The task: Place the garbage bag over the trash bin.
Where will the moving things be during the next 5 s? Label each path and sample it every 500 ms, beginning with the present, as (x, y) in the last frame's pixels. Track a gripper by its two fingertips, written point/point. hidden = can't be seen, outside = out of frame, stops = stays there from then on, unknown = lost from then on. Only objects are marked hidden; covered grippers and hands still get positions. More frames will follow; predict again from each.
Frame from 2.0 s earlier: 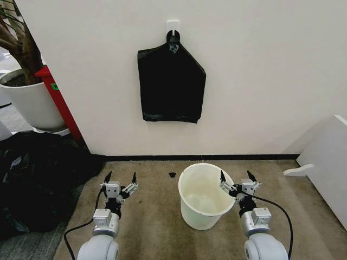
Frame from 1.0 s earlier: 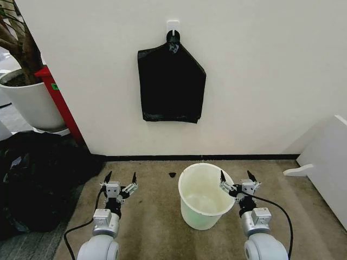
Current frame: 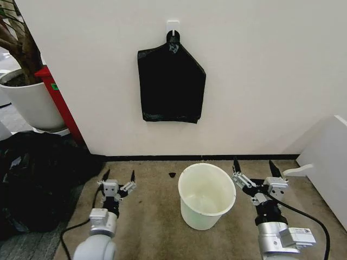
robot's left gripper: (110, 172)/(133, 172) (94, 151)/(123, 153) (89, 144)/(119, 145) (81, 143)/(111, 144) (78, 142)/(109, 143) (76, 144)/(108, 144) (74, 144)/(107, 145) (74, 145)/(107, 145) (76, 143)/(109, 144) (78, 143)/(110, 145) (80, 144)/(113, 146)
robot's right gripper: (267, 160)/(238, 157) (257, 158)/(231, 156) (228, 133)/(211, 126) (179, 90)/(169, 73) (180, 57)/(171, 35) (183, 55)/(175, 36) (176, 53)/(170, 41) (176, 49)/(170, 37) (173, 45)/(171, 40) (167, 47)/(167, 47) (165, 68)/(165, 67)

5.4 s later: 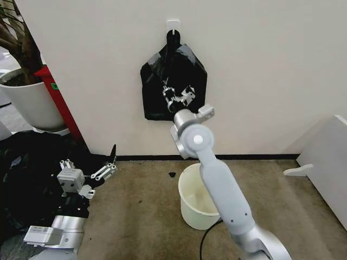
robot's left gripper: (81, 144)/(113, 147) (81, 142)/(114, 145) (84, 142)/(117, 146) (87, 144)/(119, 148) (89, 142)/(120, 147) (96, 139)/(123, 145) (95, 141)/(123, 148) (95, 142)/(123, 148) (94, 141)/(123, 148) (95, 139)/(123, 146) (104, 120)/(128, 125)
robot's right gripper: (163, 83)/(163, 83) (170, 108)/(170, 108) (176, 130)/(176, 130) (178, 147)/(178, 147) (177, 144)/(177, 144) (186, 122)/(182, 120) (170, 83)/(154, 74) (174, 85)/(156, 74) (173, 81)/(164, 75) (174, 74)/(174, 74) (178, 80)/(178, 80)

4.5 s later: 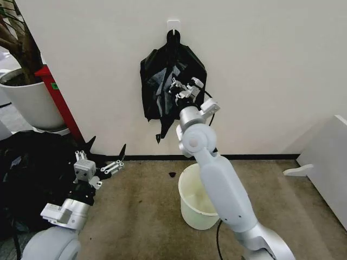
black garbage bag: (172, 87) (172, 87) (172, 87) (172, 87) (173, 87) (173, 87) (173, 87) (172, 87) (171, 92) (170, 96) (169, 96)
robot's left gripper: (95, 139)/(123, 146) (104, 120)/(128, 125) (118, 102)/(140, 106) (142, 93)/(163, 94) (153, 88)/(172, 88) (166, 95)/(174, 95) (168, 94)/(168, 94) (160, 86)/(160, 86) (148, 112)/(148, 112) (148, 118)/(149, 118) (147, 104)/(147, 104)
robot's right gripper: (174, 74)/(174, 74) (178, 80)/(178, 80) (172, 77)/(172, 77) (185, 73)/(185, 73) (189, 72)/(189, 72) (190, 72)/(190, 72) (193, 77)/(193, 77) (196, 79)/(196, 78) (196, 120)/(196, 119) (200, 107)/(198, 107) (181, 90)/(167, 90)

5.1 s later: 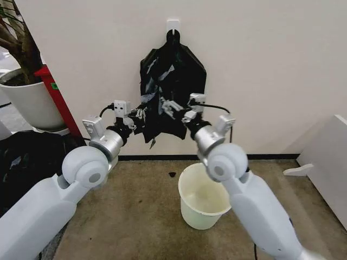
black garbage bag: (169, 96) (169, 96) (170, 98) (172, 103) (174, 109) (177, 116) (184, 158) (199, 135) (205, 144) (215, 146) (226, 147)
robot's left gripper: (147, 103)/(147, 103) (147, 100)/(147, 100) (147, 99)/(147, 99) (138, 96)/(138, 96) (132, 104)/(132, 104) (148, 129)/(148, 129) (155, 159)/(155, 159) (153, 135)/(153, 135) (172, 151)/(172, 151) (179, 164)/(179, 164) (198, 164)/(199, 164)
robot's right gripper: (177, 93)/(161, 93) (175, 98)/(157, 97) (171, 99)/(164, 98) (184, 102)/(184, 102) (198, 110)/(198, 110) (213, 139)/(213, 139) (218, 164)/(218, 164) (248, 145)/(248, 145) (250, 145)/(250, 145) (261, 153)/(261, 153) (275, 148)/(275, 148)

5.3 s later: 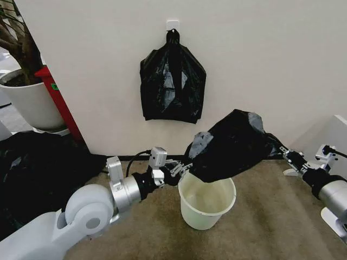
black garbage bag: (232, 147) (226, 159) (213, 167) (207, 180) (205, 187) (203, 185) (201, 191) (202, 197) (204, 203) (204, 191) (204, 178)
robot's left gripper: (197, 159)/(197, 159) (197, 166)/(197, 166) (178, 166)/(178, 166) (165, 186)/(165, 186) (162, 193)/(162, 193) (162, 179)/(162, 179) (159, 199)/(160, 199) (154, 210)/(154, 210) (155, 213)/(155, 213) (156, 199)/(156, 199) (162, 193)/(162, 193)
robot's right gripper: (277, 144)/(277, 144) (266, 152)/(266, 152) (251, 172)/(251, 172) (248, 194)/(247, 194) (251, 211)/(251, 211) (258, 186)/(258, 186) (243, 211)/(243, 211) (244, 219)/(244, 218) (244, 226)/(244, 226) (252, 208)/(252, 208) (253, 195)/(253, 195)

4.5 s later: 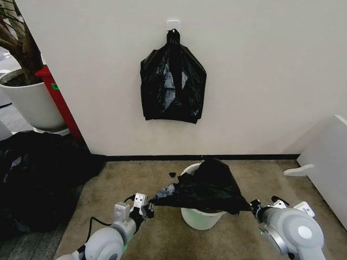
black garbage bag: (204, 191) (204, 178) (203, 168) (202, 167) (204, 171) (202, 175) (202, 178) (202, 182) (199, 181) (205, 170) (204, 163)
robot's left gripper: (156, 199)/(156, 199) (162, 193)/(162, 193) (167, 156)/(167, 156) (170, 147)/(170, 147) (168, 135)/(168, 135) (171, 136)/(171, 136) (169, 134)/(169, 134) (170, 135)/(170, 135) (174, 133)/(174, 133) (175, 135)/(175, 135) (172, 143)/(172, 143)
robot's right gripper: (252, 208)/(252, 208) (253, 195)/(253, 195) (259, 167)/(256, 165) (254, 183)/(237, 185) (259, 177)/(238, 191) (228, 178)/(208, 170) (232, 201)/(208, 196) (217, 194)/(194, 193) (217, 198)/(194, 201) (247, 171)/(224, 173) (252, 158)/(231, 154)

